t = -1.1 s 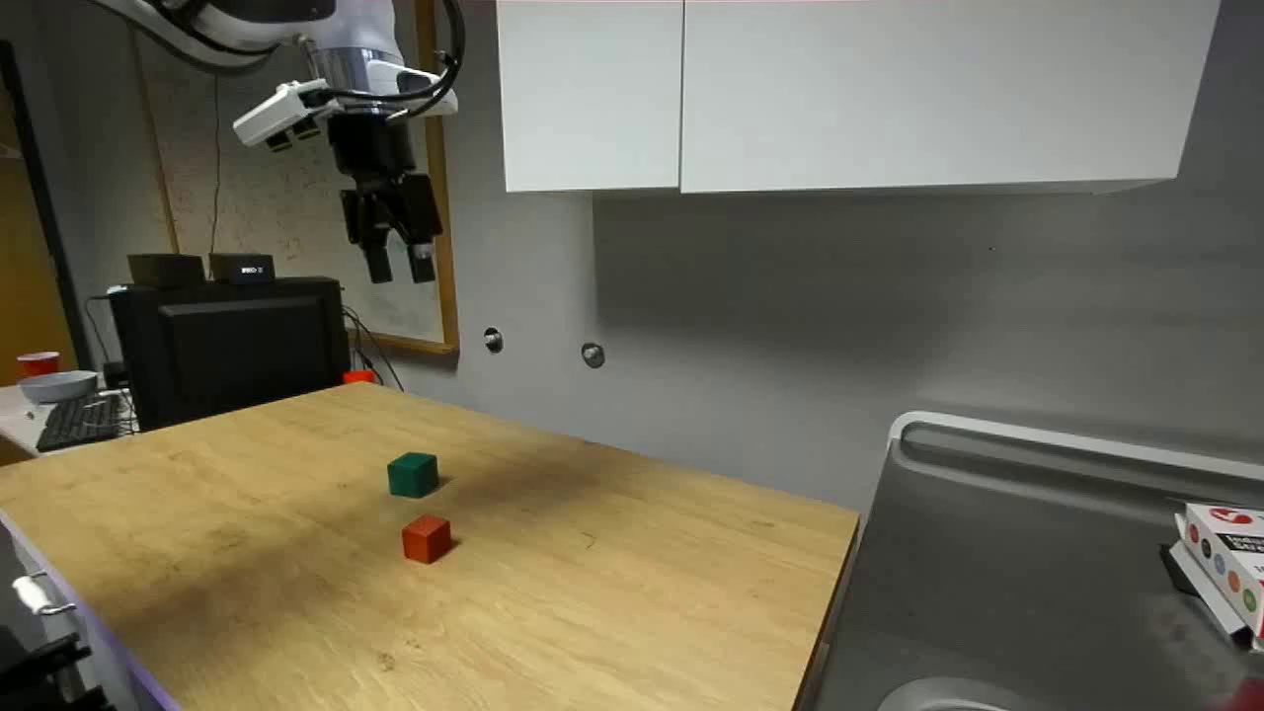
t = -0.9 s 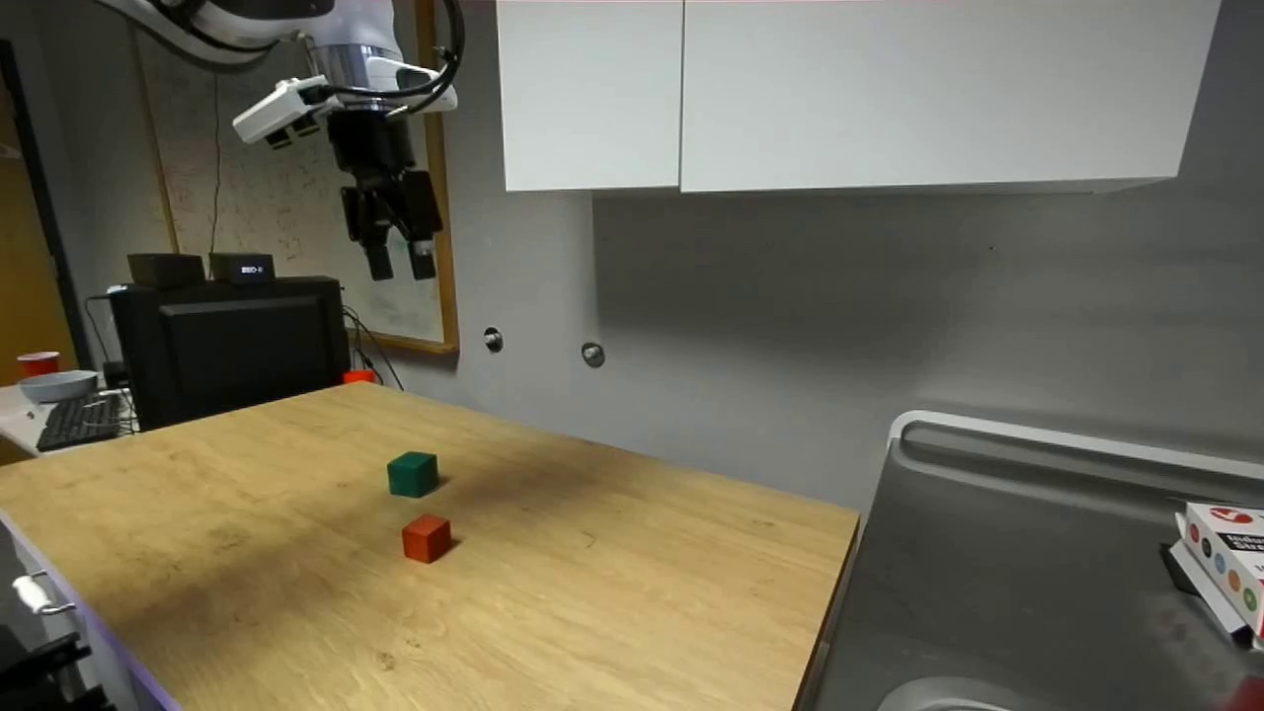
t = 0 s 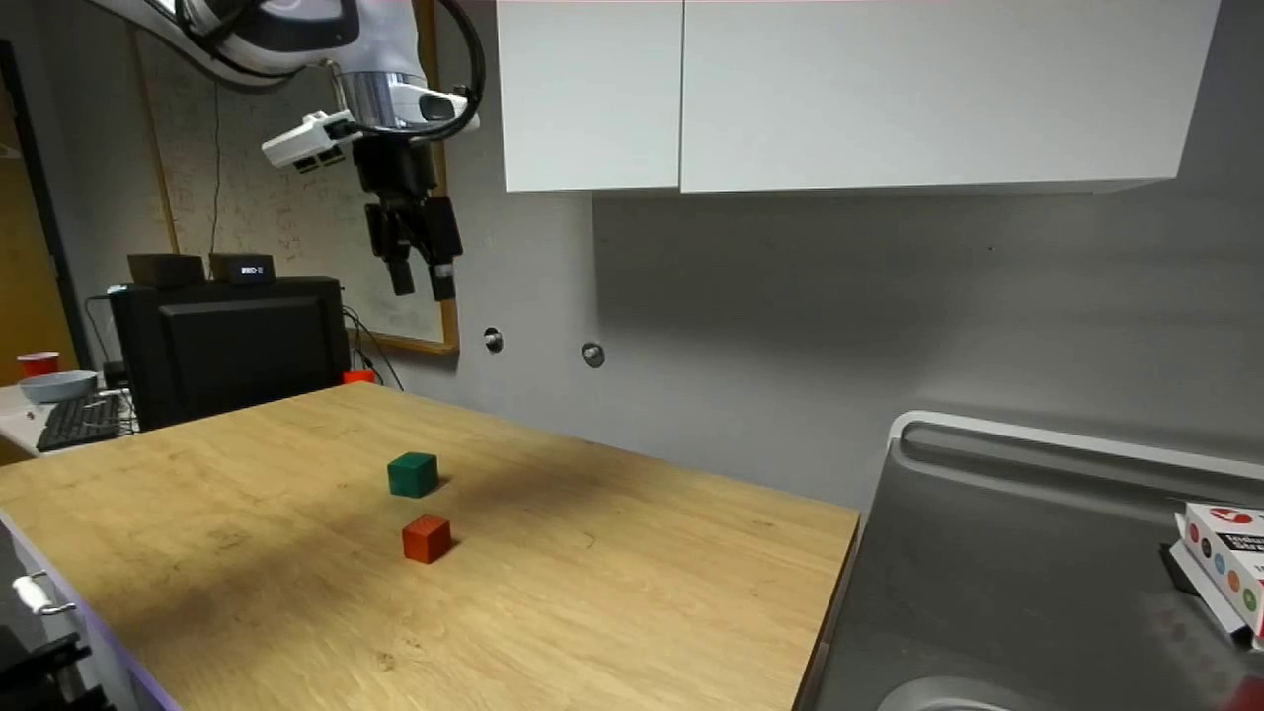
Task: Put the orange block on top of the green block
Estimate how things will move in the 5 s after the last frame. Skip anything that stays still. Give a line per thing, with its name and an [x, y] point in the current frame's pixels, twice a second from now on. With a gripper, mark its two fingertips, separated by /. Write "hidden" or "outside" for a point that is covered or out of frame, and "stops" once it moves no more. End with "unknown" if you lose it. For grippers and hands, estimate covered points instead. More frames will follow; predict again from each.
orange block: [427, 539] [427, 539] [427, 539] [427, 539] [427, 541] [427, 541] [430, 538] [441, 524] [457, 488] [453, 461] [436, 459]
gripper: [445, 298]/[406, 293] [471, 370]/[439, 352] [451, 456]/[424, 427] [421, 514]/[397, 480] [400, 549]/[380, 510] [418, 542]/[397, 505] [422, 561]/[404, 526] [429, 545]/[419, 527] [458, 496]/[445, 481] [446, 469]/[431, 457] [421, 461]/[404, 451]

